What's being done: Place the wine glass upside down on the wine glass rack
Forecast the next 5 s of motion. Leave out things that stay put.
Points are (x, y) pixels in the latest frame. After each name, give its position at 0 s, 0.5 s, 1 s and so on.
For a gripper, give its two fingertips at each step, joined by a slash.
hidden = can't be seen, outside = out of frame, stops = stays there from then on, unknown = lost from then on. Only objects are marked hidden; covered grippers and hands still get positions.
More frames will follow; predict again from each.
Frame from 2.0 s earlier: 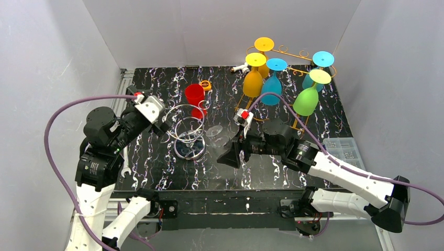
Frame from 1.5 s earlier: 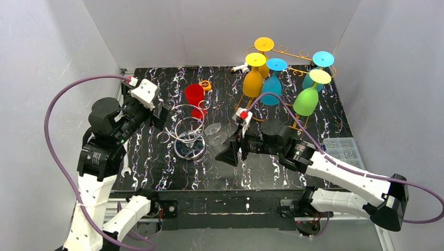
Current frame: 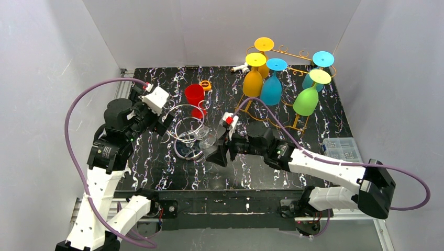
robot's left gripper: (150, 99)/(170, 116) (153, 100)/(171, 117) (154, 101)/(172, 119) (154, 101)/(172, 119) (154, 100)/(172, 118) (153, 99)/(172, 117) (153, 98)/(172, 116) (152, 96)/(172, 113) (141, 90)/(163, 104) (130, 93)/(152, 104) (127, 96)/(149, 105)
robot's right gripper: (206, 158)/(213, 145) (204, 157)/(211, 144) (199, 154)/(207, 141) (199, 154)/(207, 141) (199, 153)/(208, 140) (199, 153)/(210, 138) (200, 153)/(211, 137) (202, 152)/(214, 136) (212, 148)/(224, 131) (197, 121)/(214, 105) (183, 121)/(197, 108)

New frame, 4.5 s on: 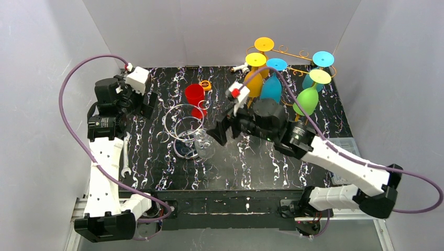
clear wine glass: (204, 143) (204, 143) (204, 143) (204, 143) (204, 143) (205, 143) (207, 145) (207, 142) (211, 139) (215, 135) (220, 134)
chrome wire glass rack: (186, 132) (186, 132) (186, 132) (186, 132) (186, 132) (186, 132) (187, 132) (187, 131) (189, 131) (191, 130) (195, 130)
robot's left gripper: (131, 92)/(153, 104) (128, 96)/(149, 104) (127, 98)/(149, 106) (128, 98)/(150, 106) (130, 100)/(151, 108) (131, 101)/(152, 110) (133, 103)/(154, 112) (142, 111)/(161, 121) (150, 120)/(167, 129) (156, 120)/(172, 129) (165, 122)/(179, 131)
robot's right gripper: (207, 131)/(222, 114) (185, 118)/(199, 105) (177, 121)/(190, 108) (176, 115)/(180, 111) (176, 116)/(179, 113) (177, 117)/(179, 114) (182, 117)/(184, 114) (180, 117)/(182, 114) (179, 116)/(181, 113) (183, 115)/(184, 112) (187, 115)/(189, 112)

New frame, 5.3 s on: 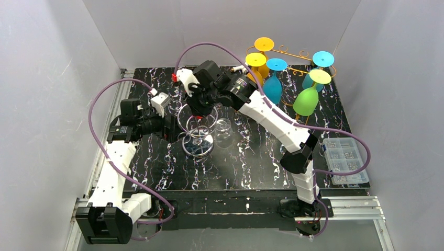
clear wine glass: (223, 132) (227, 129) (230, 128) (232, 128) stops
red wine glass: (196, 100) (196, 100) (196, 100) (196, 100) (196, 100) (196, 100) (196, 100) (196, 100) (196, 100) (195, 97) (155, 62)
robot's left gripper: (173, 124)/(186, 134) (180, 125)/(192, 136) (186, 128)/(197, 139) (188, 129)/(199, 139) (184, 131)/(196, 143) (159, 109)/(174, 119) (162, 94)/(176, 95) (179, 82)/(191, 83) (186, 91)/(192, 92) (184, 89)/(184, 89) (125, 44)/(125, 44)
robot's right gripper: (193, 115)/(195, 111) (196, 114)/(197, 111) (200, 114)/(202, 111) (201, 114)/(203, 111) (201, 118)/(203, 114) (202, 117)/(204, 114) (197, 114)/(206, 97) (205, 109)/(218, 90) (212, 106)/(227, 88) (212, 108)/(228, 87) (208, 92)/(228, 75)

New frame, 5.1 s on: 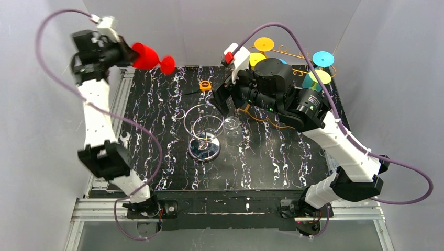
red wine glass: (151, 58) (155, 81) (157, 88) (157, 89) (162, 89) (168, 99) (164, 113) (154, 128) (159, 127) (164, 127) (168, 127)
robot's left gripper: (139, 53)/(139, 53) (139, 75)/(139, 75) (142, 78)/(142, 78) (144, 79)/(144, 79) (140, 86)/(161, 110) (148, 103)/(167, 126) (152, 105)/(168, 121) (150, 119)/(167, 132) (124, 103)/(148, 107) (100, 96)/(124, 91) (100, 98)/(123, 92)
robot's right gripper: (209, 99)/(228, 80) (201, 81)/(223, 70) (186, 71)/(203, 63) (178, 70)/(181, 69) (193, 67)/(193, 66) (194, 76)/(195, 75) (179, 91)/(179, 90) (168, 106)/(169, 105) (170, 107)/(170, 106) (172, 106)/(172, 105) (174, 109)/(174, 108)

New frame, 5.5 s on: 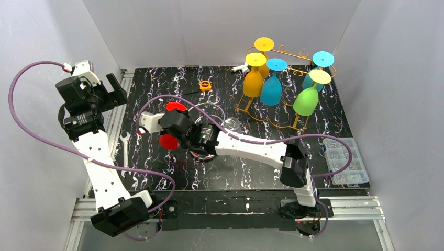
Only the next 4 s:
red wine glass: (171, 126) (171, 125) (171, 122) (173, 121) (177, 122) (181, 122) stops
robot's left gripper: (101, 98)/(124, 92) (101, 97)/(125, 92) (103, 96)/(126, 92) (103, 96)/(126, 92) (104, 96)/(127, 92) (104, 95)/(127, 91) (103, 94)/(126, 90) (106, 93)/(129, 90) (115, 100)/(136, 98)
robot's right gripper: (176, 109)/(176, 109) (175, 107)/(175, 106) (174, 107)/(174, 106) (176, 105)/(176, 104) (181, 104)/(182, 103) (182, 113)/(184, 105) (180, 122)/(184, 102) (185, 122)/(194, 99) (253, 99)/(276, 90)

